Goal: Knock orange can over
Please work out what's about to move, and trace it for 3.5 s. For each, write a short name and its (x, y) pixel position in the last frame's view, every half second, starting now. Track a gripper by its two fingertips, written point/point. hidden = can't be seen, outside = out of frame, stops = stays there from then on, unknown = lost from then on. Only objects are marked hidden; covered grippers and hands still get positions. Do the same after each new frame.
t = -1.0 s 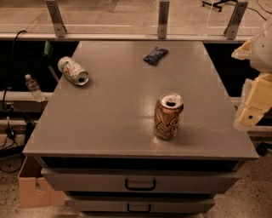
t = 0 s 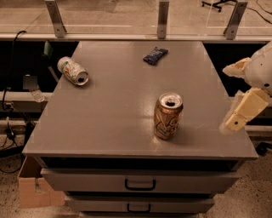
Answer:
orange soda can: (168, 116) (168, 116) (168, 116) (162, 111) (156, 106) (139, 96) (137, 96) (136, 96)
robot gripper: (224, 130)/(224, 70) (205, 138)/(208, 84) (182, 143)/(187, 91) (164, 124)/(173, 76) (147, 104)/(158, 60) (135, 85)/(150, 44) (158, 83)/(173, 40) (182, 84)/(196, 37)

